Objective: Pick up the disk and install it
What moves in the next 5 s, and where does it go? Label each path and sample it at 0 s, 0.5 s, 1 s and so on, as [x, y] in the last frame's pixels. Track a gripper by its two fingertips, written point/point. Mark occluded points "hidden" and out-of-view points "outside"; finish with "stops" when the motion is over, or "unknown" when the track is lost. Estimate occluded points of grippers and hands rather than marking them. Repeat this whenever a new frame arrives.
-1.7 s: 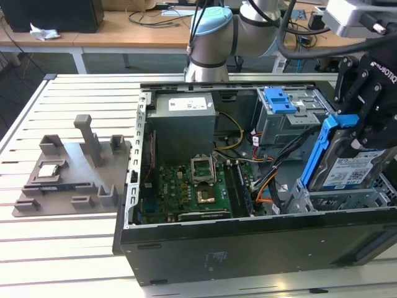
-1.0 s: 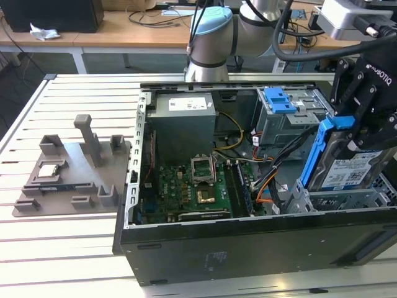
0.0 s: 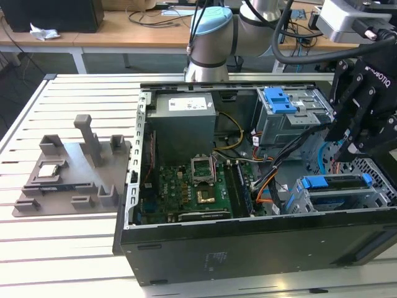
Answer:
black Robotiq gripper: [331, 138]/[342, 159] [334, 147]/[339, 156] [335, 150]/[339, 154] [343, 149]/[346, 154] [352, 148]/[356, 152] [361, 146]/[364, 150] [361, 143]/[368, 152] [361, 140]/[371, 154] [359, 136]/[373, 155] [355, 133]/[369, 152] [352, 139]/[366, 156]

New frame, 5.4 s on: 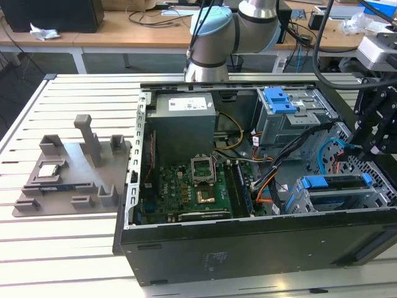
black Robotiq gripper: [350, 146]/[363, 159] [352, 150]/[360, 158] [354, 153]/[358, 157] [352, 161]/[356, 165] [350, 168]/[354, 172] [347, 170]/[352, 174] [346, 171]/[351, 176] [346, 173]/[350, 177] [345, 174]/[350, 179] stops

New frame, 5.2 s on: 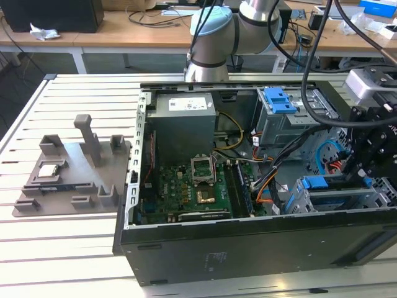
black Robotiq gripper: [344, 175]/[350, 182] [349, 167]/[355, 173] [355, 159]/[360, 164] [360, 151]/[365, 156] [364, 145]/[369, 151] [363, 141]/[372, 153] [361, 138]/[373, 156] [356, 144]/[367, 159] [352, 149]/[361, 161] [348, 155]/[354, 163] [343, 160]/[348, 166]

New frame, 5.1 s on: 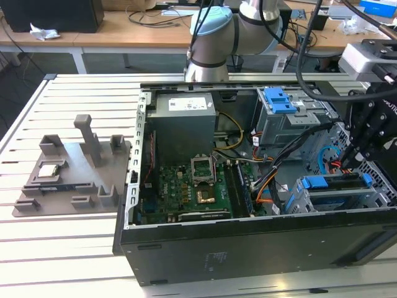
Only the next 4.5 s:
black Robotiq gripper: [342, 161]/[347, 166] [342, 166]/[346, 171] [341, 170]/[345, 175] [340, 172]/[344, 177] [339, 173]/[344, 178] [338, 174]/[343, 179] [337, 174]/[342, 179] [337, 173]/[342, 178] [341, 165]/[347, 170] [346, 156]/[352, 162]

